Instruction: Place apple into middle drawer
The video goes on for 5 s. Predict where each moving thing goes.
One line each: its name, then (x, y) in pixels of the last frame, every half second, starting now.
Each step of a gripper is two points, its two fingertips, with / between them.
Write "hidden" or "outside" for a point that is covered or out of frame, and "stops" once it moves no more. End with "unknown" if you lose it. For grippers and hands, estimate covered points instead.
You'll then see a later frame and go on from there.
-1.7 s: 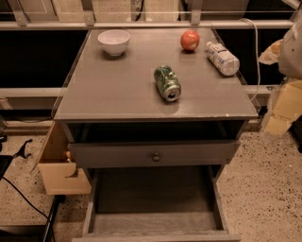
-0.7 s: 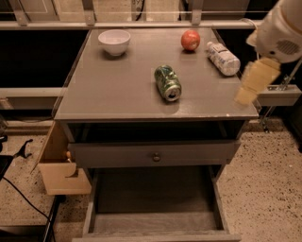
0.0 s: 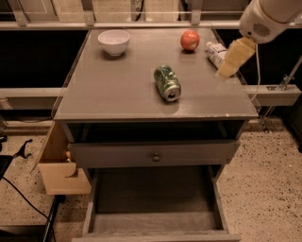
robot gripper with yellow fingers: (218, 78)/(239, 29) (212, 71)/(233, 26) (207, 63)/(228, 23) (201, 55)/(224, 22) (195, 47)/(219, 20) (193, 45)/(214, 21) (191, 44)/(209, 21) (188, 43)/(203, 23) (185, 44)/(196, 27) (181, 44)/(188, 30) (180, 45)/(186, 31)

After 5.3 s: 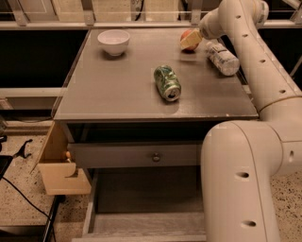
red apple: (190, 41) (190, 41) (190, 41) (190, 41) (190, 41) (189, 40) (188, 40) (189, 39) (189, 38) (191, 36) (198, 32)
robot gripper with yellow fingers: (181, 47)/(186, 32) (178, 47)/(184, 33) (176, 46)/(182, 34) (174, 45)/(181, 34) (173, 45)/(180, 35) (175, 44)/(181, 35) (178, 43)/(182, 36) (178, 42)/(182, 35) (178, 41)/(182, 34) (180, 40)/(185, 32) (186, 36)/(192, 27)

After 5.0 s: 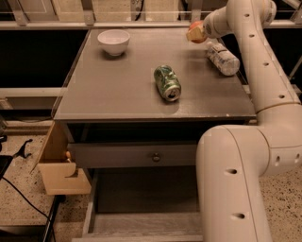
red apple: (198, 32) (206, 31) (212, 31) (218, 33) (223, 34) (228, 45) (232, 56) (238, 67) (242, 81) (238, 93) (233, 103)
robot gripper with yellow fingers: (186, 36)/(192, 27) (194, 36)/(200, 26) (200, 37)/(207, 25) (205, 39)/(213, 25) (210, 41)/(219, 25) (214, 52)/(224, 35) (218, 64)/(228, 46) (223, 75)/(234, 54) (227, 91)/(238, 67) (224, 105)/(235, 77) (221, 115)/(231, 85)

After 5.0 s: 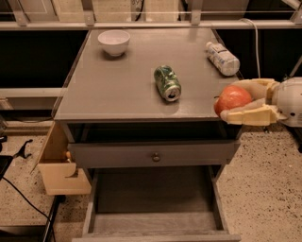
red apple: (233, 103) (226, 112) (216, 127) (207, 144) (201, 156) (197, 166) (193, 176) (191, 181) (187, 187) (181, 193) (176, 199)
robot gripper with yellow fingers: (221, 115)/(231, 85) (215, 125)/(224, 93) (206, 140)/(213, 109) (197, 158)/(204, 127) (191, 171)/(197, 139) (188, 180)/(192, 150) (184, 190)/(187, 160) (183, 195)/(186, 166) (180, 201)/(182, 173) (175, 206)/(177, 179) (170, 211)/(171, 186)

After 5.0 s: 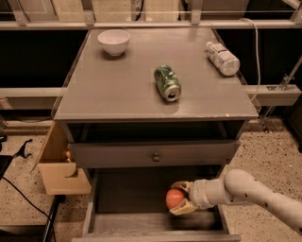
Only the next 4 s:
red apple: (176, 199) (176, 200) (176, 199) (174, 196) (168, 195) stops
robot gripper with yellow fingers: (170, 211)/(171, 186) (170, 211)/(172, 187) (170, 209)/(173, 186) (168, 207)/(171, 184) (162, 205)/(165, 183) stops

